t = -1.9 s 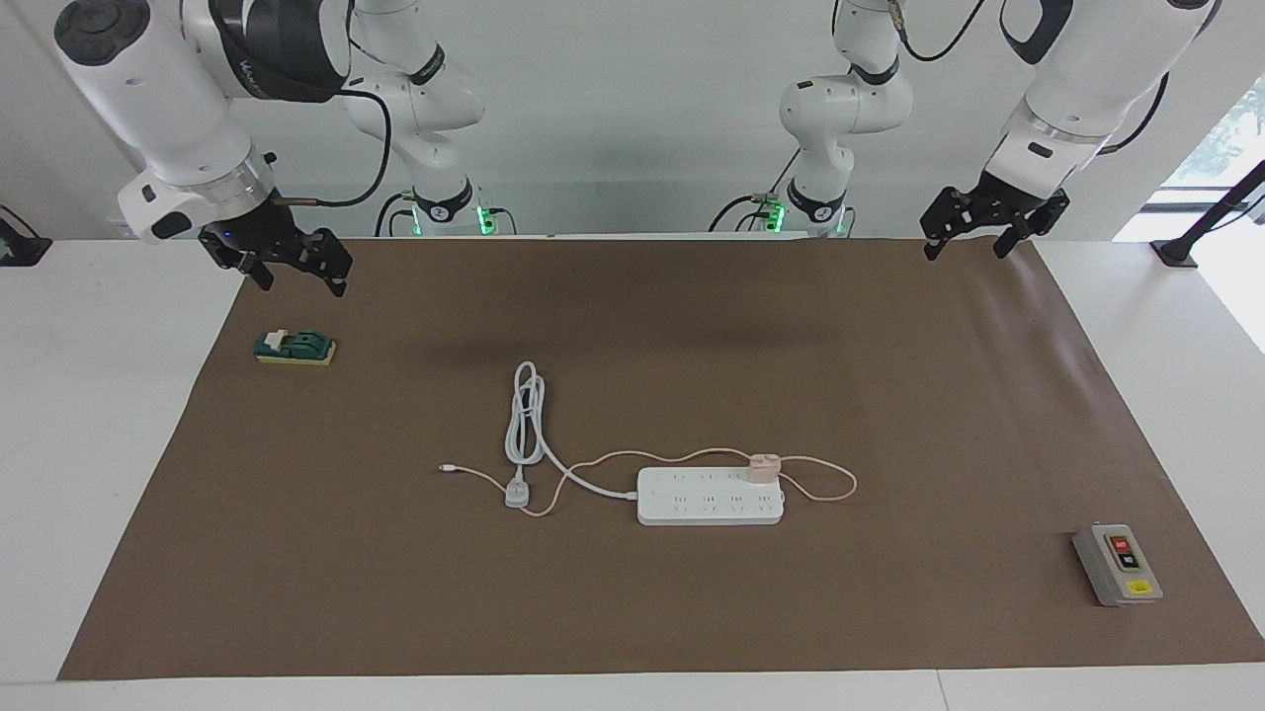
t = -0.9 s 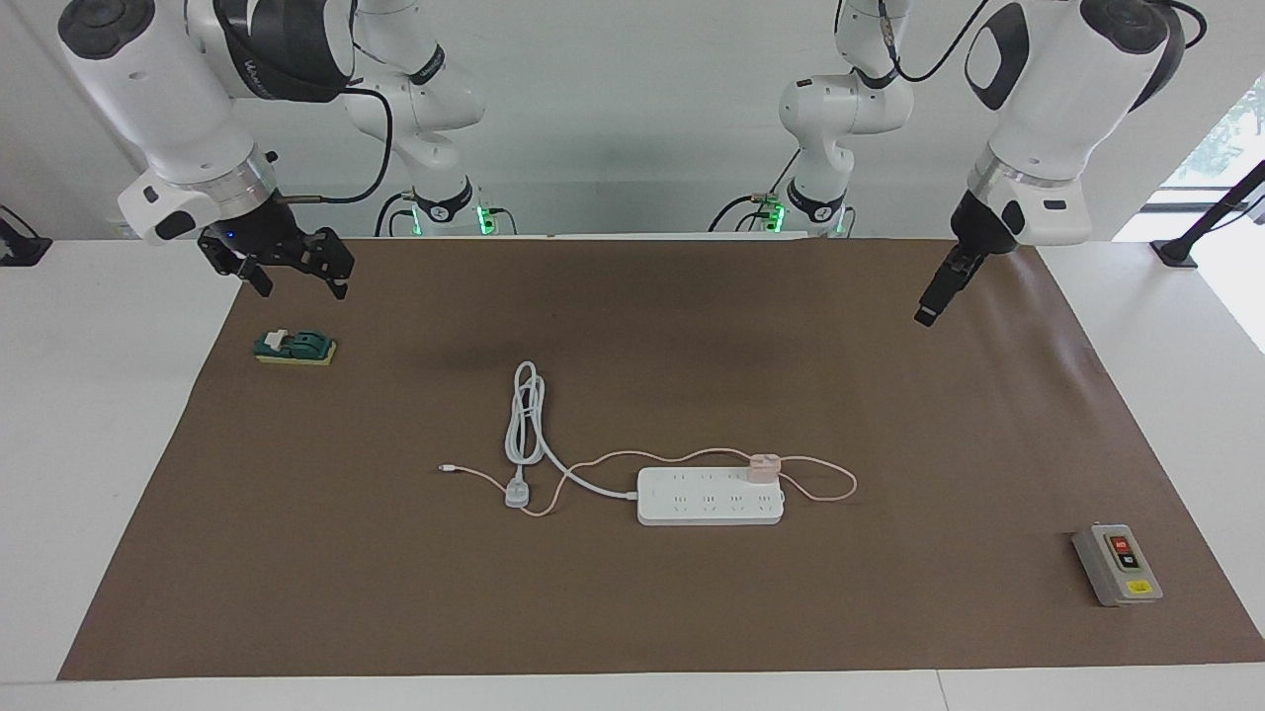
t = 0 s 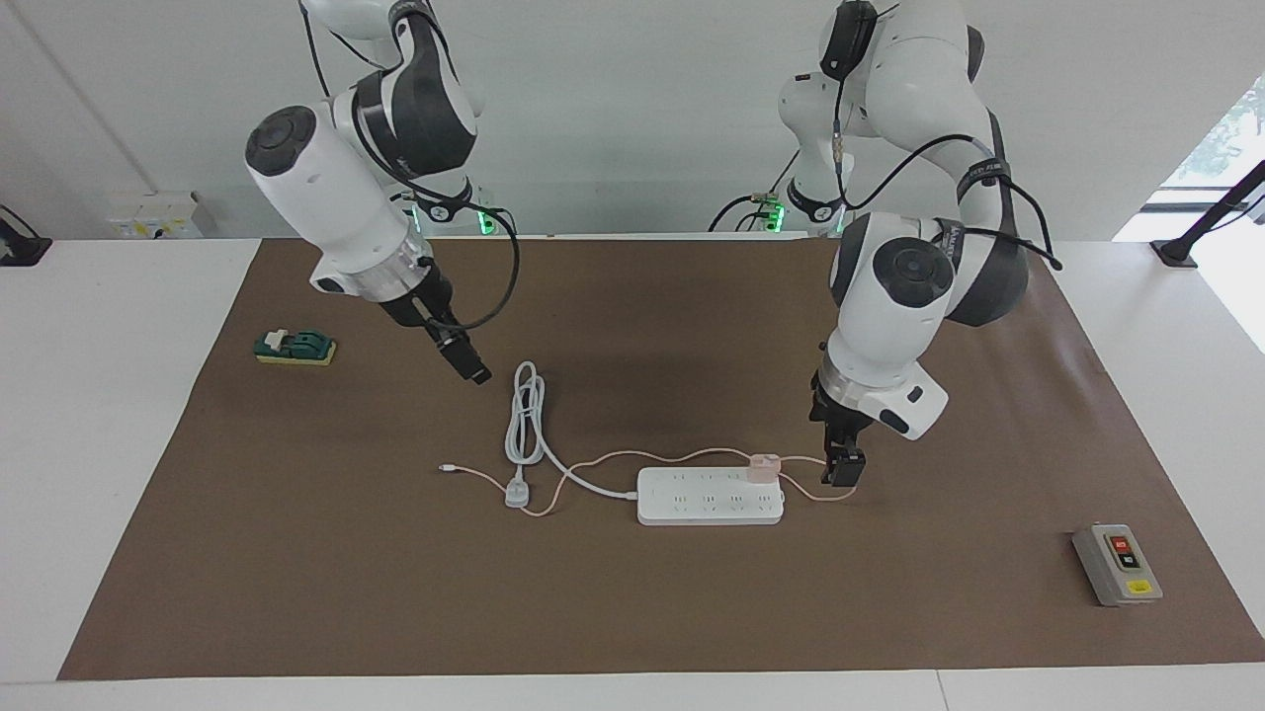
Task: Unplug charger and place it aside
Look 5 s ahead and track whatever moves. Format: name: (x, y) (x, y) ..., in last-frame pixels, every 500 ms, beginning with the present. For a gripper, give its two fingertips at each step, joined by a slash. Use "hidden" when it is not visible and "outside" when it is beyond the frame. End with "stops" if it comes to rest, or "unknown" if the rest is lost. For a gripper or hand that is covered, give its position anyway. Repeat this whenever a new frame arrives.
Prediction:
robot's left gripper: (832, 478)/(819, 422) (819, 493)/(804, 436) (811, 494)/(796, 438) (787, 489)/(773, 434) (785, 482)/(770, 429) (777, 488)/(762, 437) (771, 488)/(758, 438) (768, 482)/(763, 463) stops
robot's right gripper: (461, 337)/(484, 378) (552, 387)/(557, 436) (596, 420)/(603, 472) (611, 444)/(621, 496) (623, 442)/(634, 493) (641, 455)/(654, 506) (648, 468)/(660, 519) stops

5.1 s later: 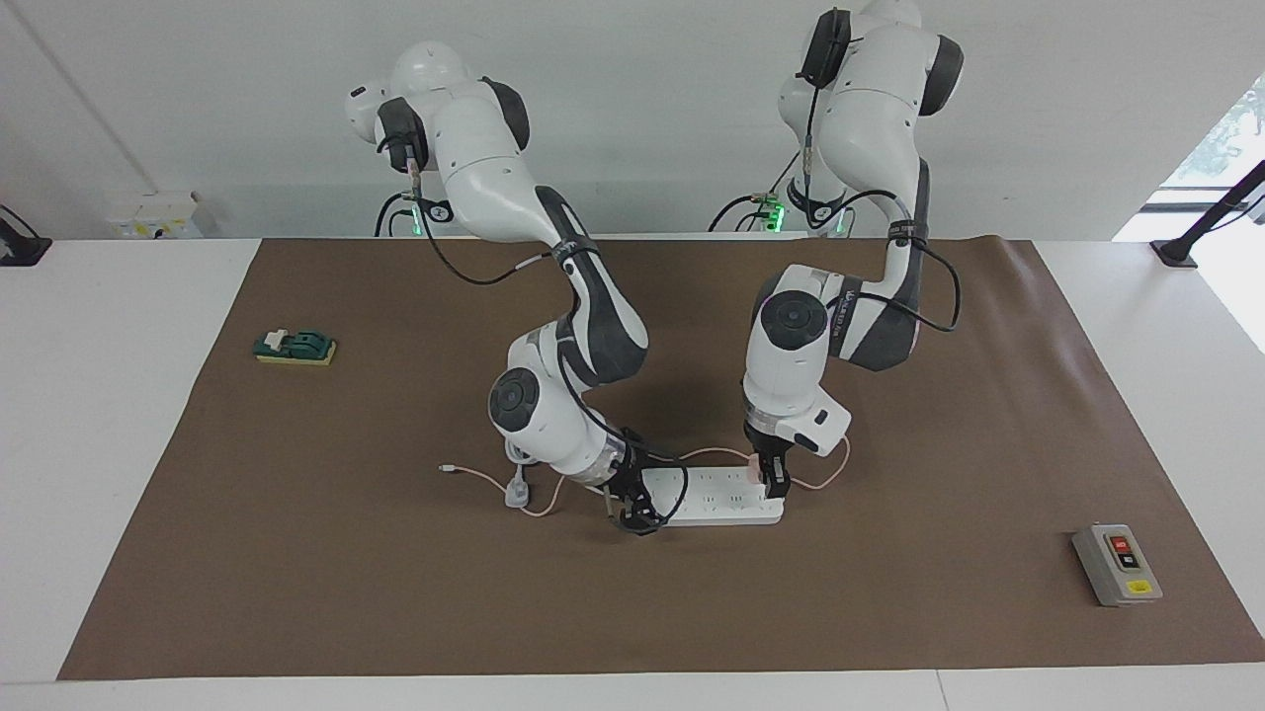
pink charger: (763, 468) (763, 467) (771, 452) (770, 423) (797, 393) (844, 353) (836, 346) (871, 350) (900, 367) stops
robot's left gripper: (768, 482)/(763, 463) (773, 477)/(768, 457) (776, 466)/(775, 445) (767, 433)/(778, 416) (788, 400)/(807, 388) (834, 358)/(853, 351) (827, 347)/(846, 343) (857, 346)/(889, 342) (947, 326)/(1004, 313) (1014, 299)/(1074, 281) (1031, 254)/(1092, 239)
robot's right gripper: (652, 472)/(661, 521) (652, 472)/(661, 522) (652, 472)/(661, 523) (645, 470)/(658, 521) (609, 461)/(627, 511) (492, 425)/(530, 462) (372, 376)/(428, 393) (327, 314)/(390, 325) (292, 285)/(359, 290) (265, 266)/(333, 269) (261, 289)/(331, 285)

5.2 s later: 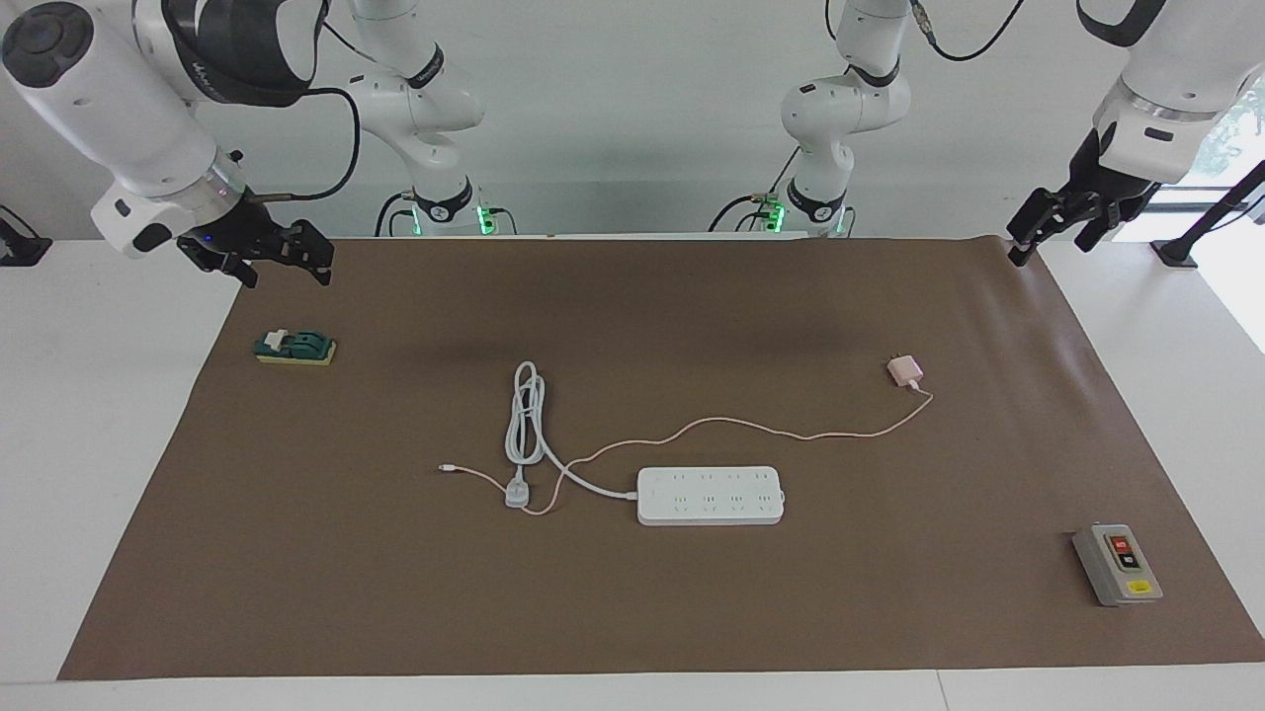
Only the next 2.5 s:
robot's left gripper: (1021, 258)/(1082, 244) (950, 263)/(1015, 254) (944, 263)/(1010, 260) stops

